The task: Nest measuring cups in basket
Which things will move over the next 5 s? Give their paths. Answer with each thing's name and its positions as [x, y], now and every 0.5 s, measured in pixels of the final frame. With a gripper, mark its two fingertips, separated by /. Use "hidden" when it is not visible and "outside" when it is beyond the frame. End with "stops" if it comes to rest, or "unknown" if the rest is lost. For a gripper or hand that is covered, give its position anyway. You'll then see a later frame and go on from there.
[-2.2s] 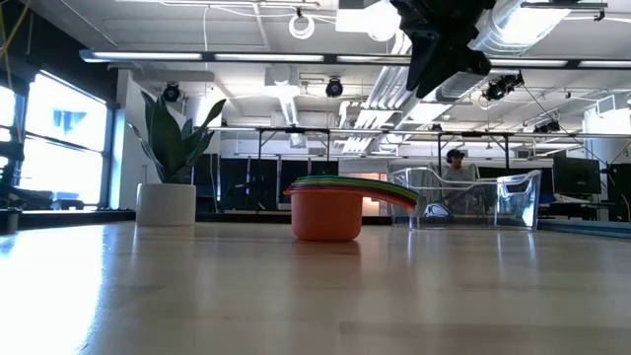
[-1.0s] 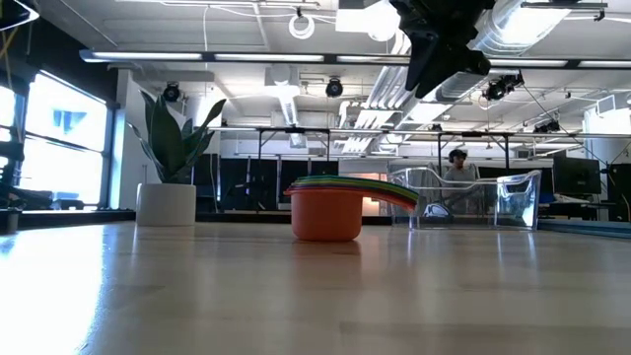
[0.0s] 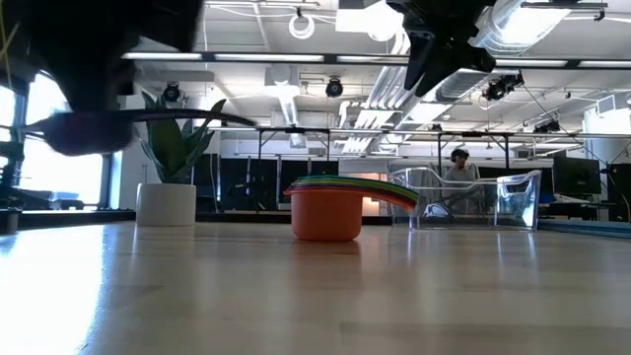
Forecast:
small purple measuring cup: [110, 130] [246, 120] [322, 98] [337, 87] [335, 106] [339, 157] [339, 159] [340, 171] [340, 183] stops
robot's left gripper: [92, 146]/[92, 146] [248, 131]/[248, 131] [318, 109]/[318, 109] [328, 99]/[328, 99] [322, 121]/[322, 121] [323, 167]/[323, 167] [323, 171]/[324, 171] [319, 174]/[319, 174] [317, 175]/[319, 173] [316, 158]/[320, 154] [289, 97]/[292, 90]
robot's right gripper: [408, 91]/[417, 97] [407, 97]/[417, 102] [403, 104]/[413, 107] [404, 107]/[413, 110] [404, 107]/[413, 110] [405, 107]/[414, 111] [405, 108]/[415, 111] [405, 108]/[415, 111] [405, 108]/[415, 111] [404, 108]/[413, 112] [399, 104]/[407, 109]

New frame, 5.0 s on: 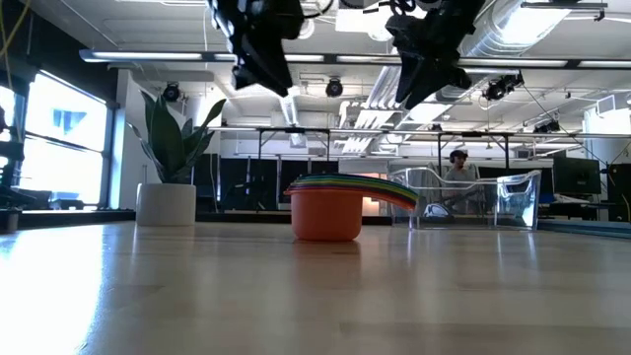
stack of colorful measuring cups: [339, 205] [339, 205] [339, 205] [339, 205] [339, 205] [339, 205] [339, 205] [338, 205] [334, 205] [329, 204] [326, 204]
robot's left gripper: [289, 97]/[292, 90] [235, 59]/[237, 53] [203, 32]/[205, 25] [185, 40]/[187, 34] stops
robot's right gripper: [399, 104]/[407, 109] [390, 92]/[408, 108] [357, 67]/[368, 88] [349, 102]/[349, 118] [358, 158]/[355, 167] [368, 177]/[360, 182] [369, 180]/[360, 185] [371, 201]/[363, 203] stops

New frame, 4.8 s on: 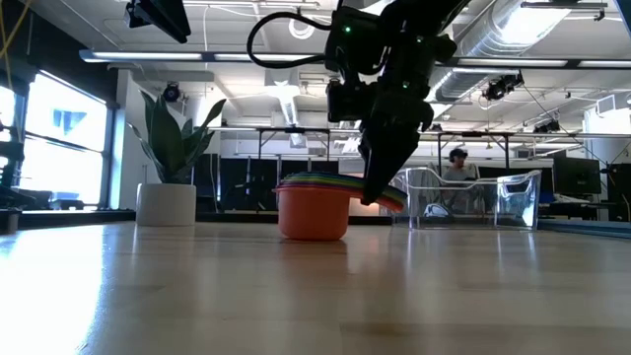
small purple measuring cup: [328, 181] [328, 181] [327, 179] [331, 164] [343, 134] [380, 114] [417, 107] [434, 141] [443, 173] [445, 192] [450, 194]
stack of colorful measuring cups: [326, 204] [326, 204] [326, 202] [329, 185] [342, 153] [379, 130] [416, 119] [433, 154] [443, 186] [445, 206] [449, 208]
robot's right gripper: [368, 201]/[366, 203] [368, 202]/[366, 202] [368, 202]/[366, 202] [363, 185]/[362, 186] [373, 158]/[374, 160] [402, 119]/[404, 120] [443, 116]/[445, 117] [457, 143]/[459, 144] [467, 177]/[467, 177] [469, 193]/[469, 192] [469, 193]/[470, 192]

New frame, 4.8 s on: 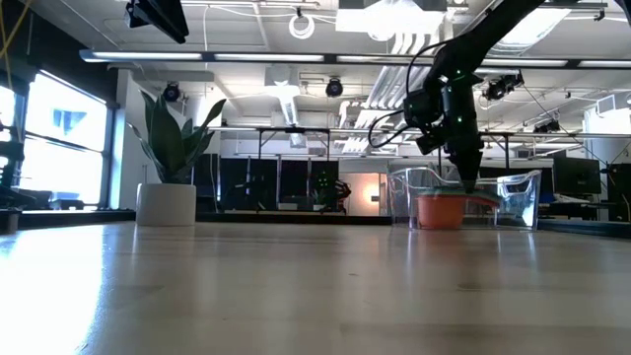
robot's left gripper: [185, 42]/[187, 37] [186, 39]/[188, 33] [183, 30]/[182, 22] [170, 37]/[168, 28] [156, 67]/[152, 60] [168, 90]/[165, 84] [170, 100]/[167, 95] stops
robot's right gripper: [470, 193]/[470, 192] [466, 180]/[469, 179] [407, 107]/[417, 116] [365, 40]/[378, 64] [358, 22]/[375, 52] [354, 14]/[373, 47] [362, 10]/[377, 39] outside/[450, 9] [477, 37]/[469, 69] [497, 67]/[484, 99] [498, 85]/[486, 113]

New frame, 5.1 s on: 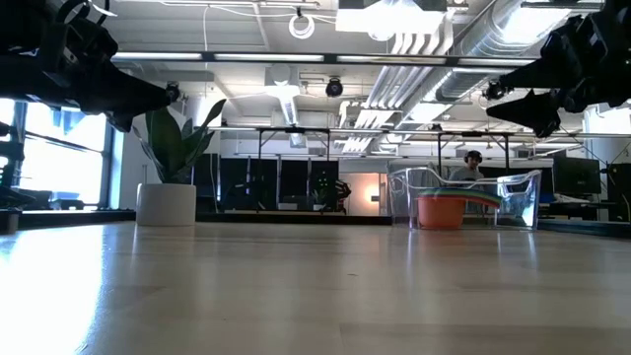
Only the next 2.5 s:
robot's right gripper: [498, 87]/[486, 114] [504, 114]/[494, 140] stops

